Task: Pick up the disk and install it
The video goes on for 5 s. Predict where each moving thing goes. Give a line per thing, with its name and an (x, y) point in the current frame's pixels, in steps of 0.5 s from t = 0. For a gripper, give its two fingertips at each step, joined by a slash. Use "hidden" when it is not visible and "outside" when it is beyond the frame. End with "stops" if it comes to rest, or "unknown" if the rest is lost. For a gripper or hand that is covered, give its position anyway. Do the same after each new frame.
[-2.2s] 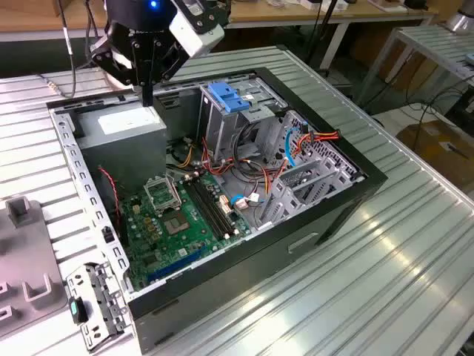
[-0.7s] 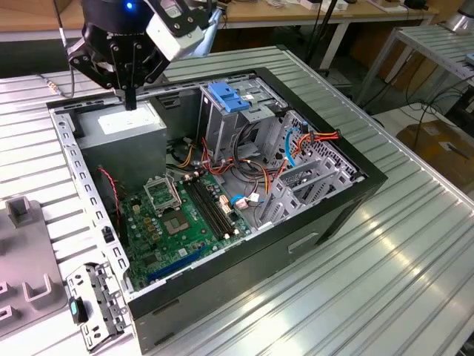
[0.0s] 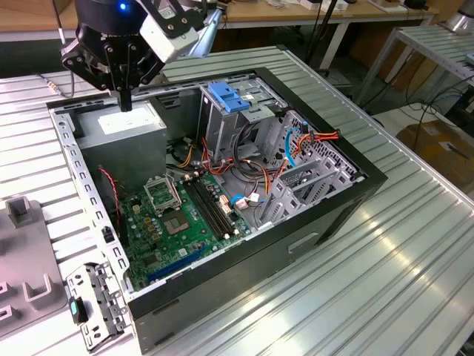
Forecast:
gripper: (128, 112)/(128, 113) (124, 114)/(123, 114) (120, 115)/(120, 115) (116, 116)/(116, 116) (113, 117)/(112, 117) (109, 118)/(108, 118) (105, 119)/(105, 119) (101, 121)/(101, 121) (97, 122)/(96, 122) (93, 123)/(93, 123) (89, 124)/(88, 124)

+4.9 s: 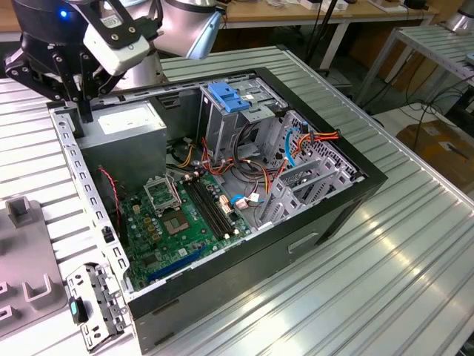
gripper: (90, 124)/(89, 124) (85, 125)/(84, 125) (80, 127)/(80, 127) (73, 129)/(73, 129) (69, 130)/(68, 130) (62, 131)/(62, 131) (47, 134)/(47, 134) (35, 136)/(35, 136) (35, 136)/(35, 136) (29, 137)/(29, 137) (15, 140)/(15, 141)

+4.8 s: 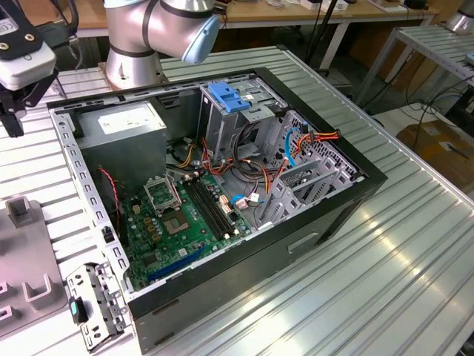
gripper: (20, 139)/(20, 139) (7, 142)/(6, 142) outside outside outside outside outside outside outside outside outside

